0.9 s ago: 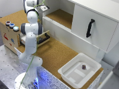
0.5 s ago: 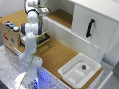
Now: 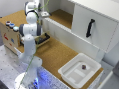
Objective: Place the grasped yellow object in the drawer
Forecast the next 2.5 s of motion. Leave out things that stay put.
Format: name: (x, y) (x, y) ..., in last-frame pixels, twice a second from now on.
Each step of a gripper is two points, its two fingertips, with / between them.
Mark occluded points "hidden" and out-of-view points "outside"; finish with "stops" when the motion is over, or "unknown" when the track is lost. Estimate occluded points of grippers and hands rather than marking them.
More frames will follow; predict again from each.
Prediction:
gripper: (39, 23)/(37, 24) (38, 27)/(36, 27) (38, 29)/(36, 30) (39, 29)/(37, 30) (41, 25)/(35, 28) (44, 24)/(38, 25)

